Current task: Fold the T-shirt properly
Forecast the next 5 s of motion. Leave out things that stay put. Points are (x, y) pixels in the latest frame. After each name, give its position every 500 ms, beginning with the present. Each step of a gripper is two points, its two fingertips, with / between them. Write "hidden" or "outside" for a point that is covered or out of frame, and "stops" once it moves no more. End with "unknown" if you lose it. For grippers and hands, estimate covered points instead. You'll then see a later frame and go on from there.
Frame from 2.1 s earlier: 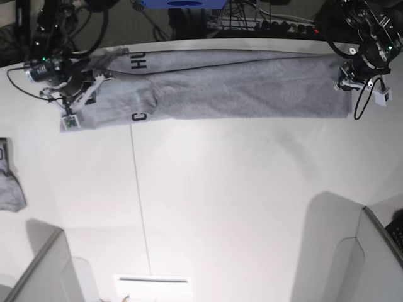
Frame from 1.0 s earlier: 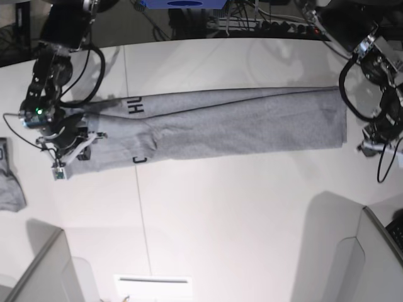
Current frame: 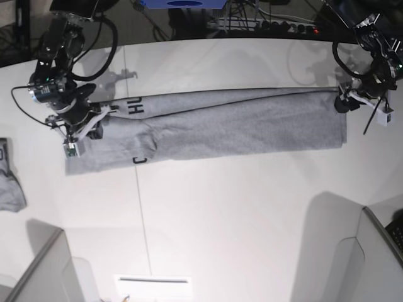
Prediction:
grey T-shirt with black lettering: (205, 127) (205, 127) (204, 126) (203, 125) (201, 124) (191, 126) (185, 126) stops
robot's left gripper: (356, 103)/(338, 109) (339, 113)/(321, 116) (329, 117)/(328, 117) (353, 109)/(351, 109) (287, 117)/(285, 116) (227, 133)/(224, 132) (208, 129)/(206, 128) (208, 129)/(206, 128) (194, 125)/(172, 113) (177, 167)/(155, 154) (271, 133)/(270, 133)
robot's right gripper: (99, 141)/(99, 141) (100, 137)/(99, 137) (99, 138)/(99, 138) (91, 138)/(91, 138) (91, 141)/(91, 141) (91, 141)/(91, 141) (91, 141)/(91, 141) (91, 141)/(91, 141) (91, 141)/(91, 142) (92, 141)/(92, 141) (91, 162)/(70, 160)

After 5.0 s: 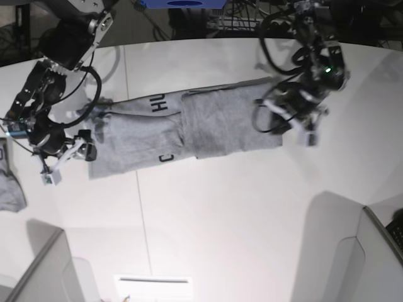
grey T-shirt with black lettering: (185, 126) (185, 126) (185, 126) (185, 126) (186, 126) (189, 126) (207, 127) (219, 127) (224, 126) (226, 125) (227, 124)
robot's left gripper: (271, 133)/(270, 133) (346, 95)/(346, 95) (335, 99)/(335, 99) (330, 96)/(330, 96) (292, 119)/(292, 118) (269, 130)/(269, 130) (266, 130)/(266, 130) (266, 130)/(265, 130) (270, 123)/(270, 123) (272, 121)/(272, 120) (309, 109)/(309, 109)
robot's right gripper: (91, 162)/(70, 160) (101, 155)/(80, 151) (118, 146)/(98, 143) (122, 145)/(104, 142) (119, 143)/(117, 143) (124, 151)/(122, 151) (162, 154)/(160, 155) (209, 143)/(206, 144) (227, 135)/(225, 137) (238, 130)/(236, 131) (239, 129)/(237, 130)

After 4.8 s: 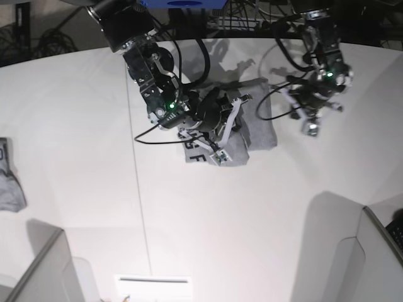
robot's left gripper: (291, 117)/(290, 117) (339, 96)/(338, 96) (341, 94)/(341, 94) (342, 95)/(342, 95) (342, 94)/(342, 94) (342, 94)/(341, 94) (342, 94)/(342, 94) (328, 112)/(328, 112) (302, 123)/(285, 125) (281, 120)/(259, 121) (275, 115)/(266, 116)
robot's right gripper: (238, 129)/(236, 130) (237, 138)/(235, 138) (244, 132)/(226, 136) (256, 123)/(234, 130) (302, 83)/(285, 100) (237, 126)/(237, 126) (267, 86)/(267, 86) (235, 127)/(235, 127) (204, 133)/(204, 133) (204, 132)/(204, 132) (176, 141)/(176, 141)

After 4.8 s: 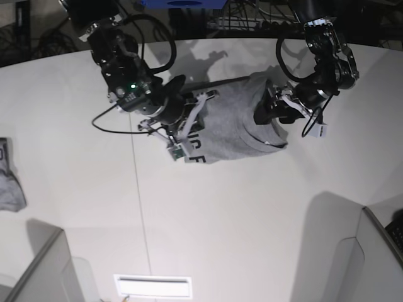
grey T-shirt with black lettering: (228, 120) (227, 118) (209, 112) (185, 103) (167, 98) (160, 98) stops
robot's left gripper: (281, 119)/(259, 120) (272, 114)/(270, 115) (248, 120)/(246, 119) (208, 135)/(207, 133) (173, 142)/(173, 139) (155, 140)/(154, 137) (156, 141)/(156, 138) (151, 162)/(151, 137) (181, 194)/(178, 187) (211, 109)/(211, 109) (265, 64)/(265, 63)
robot's right gripper: (201, 132)/(201, 132) (145, 141)/(145, 141) (94, 123)/(94, 123) (69, 97)/(69, 97) (70, 93)/(70, 93) (57, 87)/(57, 87) (58, 88)/(58, 88) (58, 88)/(58, 88) (65, 93)/(65, 93) (42, 91)/(42, 91) (40, 62)/(40, 62)

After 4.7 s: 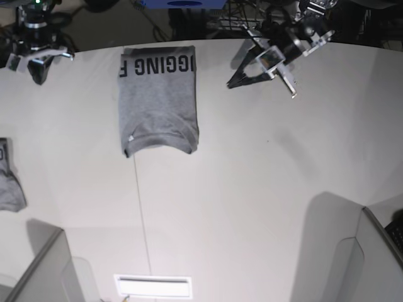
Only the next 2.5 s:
robot's left gripper: (230, 86)/(230, 86) (286, 46)/(285, 46) (273, 13)/(273, 13) outside outside outside
robot's right gripper: (36, 86)/(36, 86) (67, 35)/(67, 35) outside outside outside outside

